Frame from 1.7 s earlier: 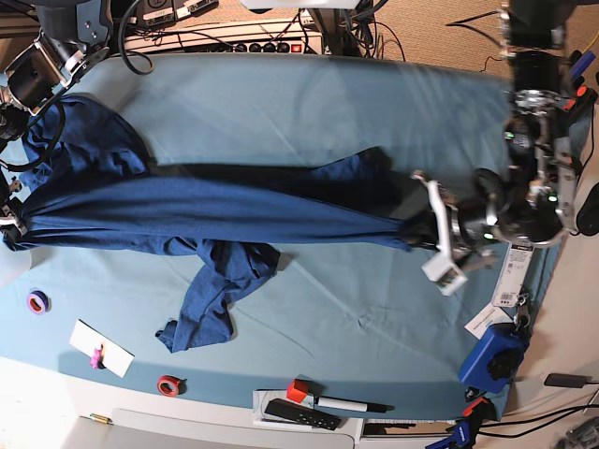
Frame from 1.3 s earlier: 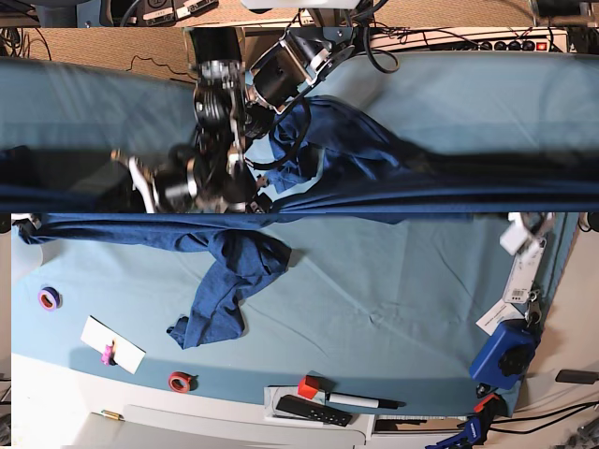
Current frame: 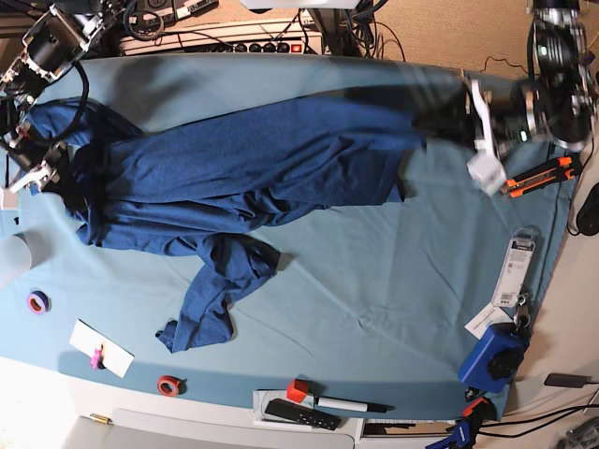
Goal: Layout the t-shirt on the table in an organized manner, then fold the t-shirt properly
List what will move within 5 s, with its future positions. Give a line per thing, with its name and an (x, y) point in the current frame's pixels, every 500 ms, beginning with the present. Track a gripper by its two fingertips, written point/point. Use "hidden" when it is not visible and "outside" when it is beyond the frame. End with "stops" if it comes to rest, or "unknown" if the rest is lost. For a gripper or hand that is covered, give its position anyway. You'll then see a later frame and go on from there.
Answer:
blue long-sleeve t-shirt: (223, 191) (243, 252) (264, 313) (271, 327) (268, 329) (261, 341) (249, 332) (236, 324) (265, 287) (277, 268) (282, 252)
robot's left gripper: (417, 127)/(415, 125) (440, 295)/(438, 293) (457, 443)/(455, 441) outside outside outside outside outside (470, 310)/(469, 310) (487, 281)/(486, 280) (497, 223)/(496, 223)
robot's right gripper: (89, 201)/(88, 200) (93, 301)/(92, 300) (100, 444)/(99, 443) (107, 400)/(105, 400) (79, 425)/(77, 425) outside outside (103, 425)/(102, 426) (138, 294)/(137, 294) (85, 234)/(84, 235) (100, 183)/(98, 183)

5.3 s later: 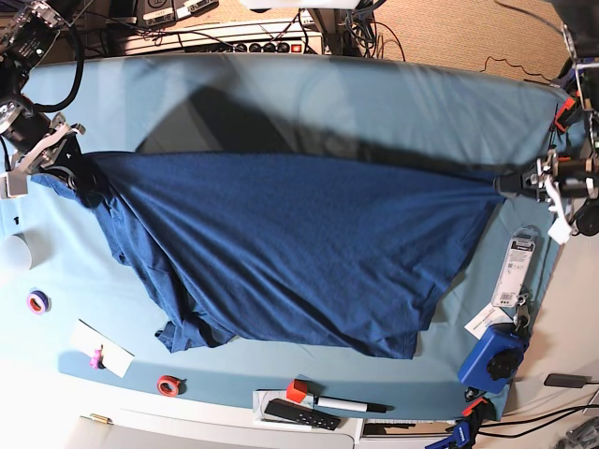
blue long-sleeve t-shirt: (283, 241) (284, 233) (285, 230) (285, 230) (285, 230) (285, 230) (285, 229) (285, 228) (285, 225) stops
robot's left gripper: (499, 195)/(498, 195) (500, 186)/(498, 186) (552, 262)/(543, 263) (574, 277)/(565, 278) stops
robot's right gripper: (97, 179)/(95, 180) (95, 169)/(83, 172) (40, 176)/(23, 178) (35, 145)/(17, 142) (41, 174)/(25, 168) (48, 162)/(34, 155) (41, 150)/(39, 150) (29, 119)/(27, 119) (46, 69)/(45, 70) (72, 1)/(71, 2) outside

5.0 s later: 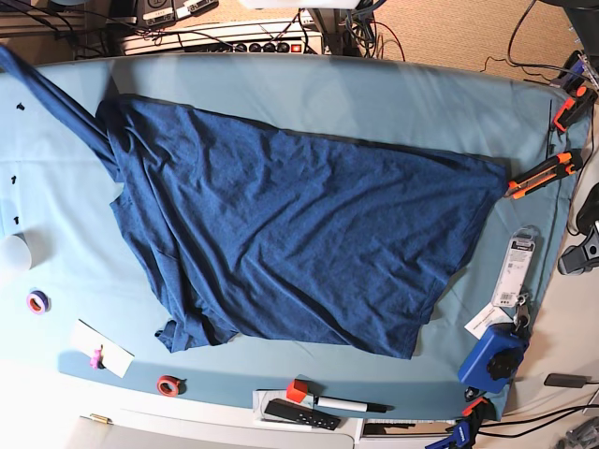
blue long-sleeve t-shirt: (285, 224) (284, 222) (283, 220) (283, 220) (284, 221) (285, 222) (287, 223) (289, 224) (291, 225) (294, 229) (296, 230)
robot's left gripper: (574, 276)/(565, 278) outside outside outside outside outside stops
robot's right gripper: outside outside outside outside outside (184, 38)/(183, 39) (265, 94)/(264, 96) (340, 84)/(339, 86) (414, 95)/(413, 97) (439, 103)/(438, 106) (368, 216)/(366, 219)

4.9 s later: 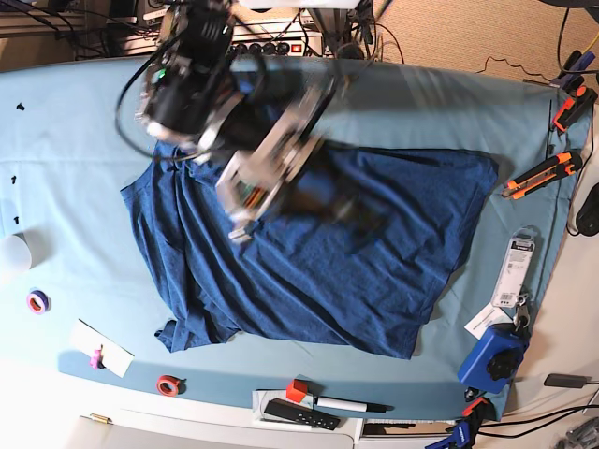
blue long-sleeve t-shirt: (296, 230) (296, 231) (296, 232) (296, 229) (296, 223) (296, 217) stops
robot's left gripper: outside outside (559, 290)/(550, 290) (540, 289)/(531, 289) (539, 287)/(530, 287) (477, 250)/(469, 250) (382, 228)/(374, 223) (406, 229)/(397, 224) stops
robot's right gripper: (380, 206)/(379, 208) (378, 166)/(376, 169) (376, 165)/(374, 167) (387, 134)/(385, 136) (392, 110)/(372, 140) (217, 143)/(191, 154) (246, 119)/(219, 132) (222, 150)/(192, 163) (193, 199)/(162, 215) (118, 247)/(84, 261) (124, 228)/(97, 240)

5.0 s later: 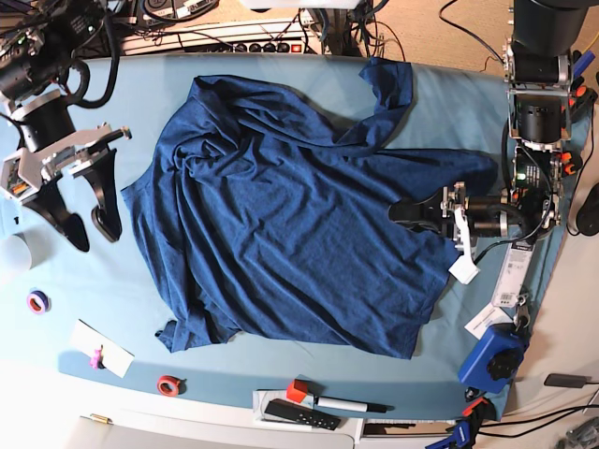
robot's left gripper: (404, 229)/(394, 224) (407, 230)/(397, 225) (408, 229)/(399, 224) (410, 230)/(400, 225) (427, 230)/(417, 225) (428, 230)/(418, 225) (428, 230)/(418, 225) (428, 230)/(418, 225) (431, 230)/(421, 225) (431, 229)/(421, 225) (426, 215)/(418, 211)
robot's right gripper: (124, 228)/(97, 240) (9, 228)/outside (30, 246)/(17, 243) (41, 251)/(28, 249) (37, 262)/(22, 261) (37, 261)/(23, 260) (37, 261)/(23, 260) (38, 260)/(24, 259) (39, 244)/(25, 243) (41, 237)/(27, 236) (80, 209)/(66, 210)

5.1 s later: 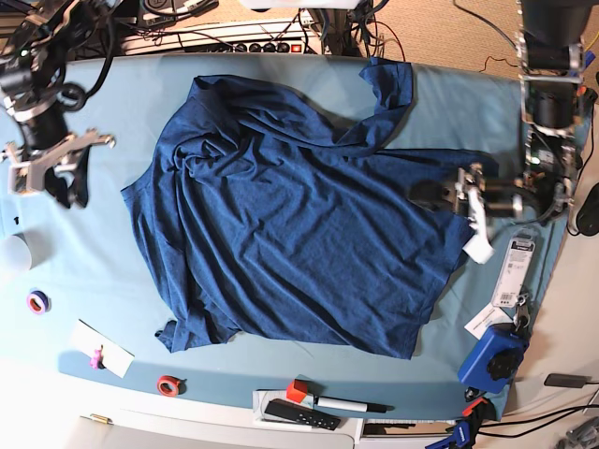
blue long-sleeve t-shirt: (296, 214) (296, 214) (296, 214) (296, 214) (296, 214) (296, 214) (291, 212) (286, 209) (284, 207) stops
robot's left gripper: (421, 208)/(412, 204) (415, 249)/(405, 238) (411, 240)/(400, 226) (411, 240)/(400, 226) (403, 233)/(392, 220) (403, 232)/(392, 219) (403, 232)/(392, 219) (403, 232)/(392, 219) (403, 232)/(392, 219) (455, 222)/(440, 209) (475, 171)/(458, 161)
robot's right gripper: (92, 197)/(78, 198) (120, 150)/(99, 153) (194, 98)/(179, 99) (179, 117)/(153, 123) (229, 133)/(203, 145) (225, 128)/(223, 129) (175, 132)/(173, 133) (134, 113)/(132, 113) (106, 120)/(78, 123) (68, 115)/(41, 110) (72, 123)/(46, 118)

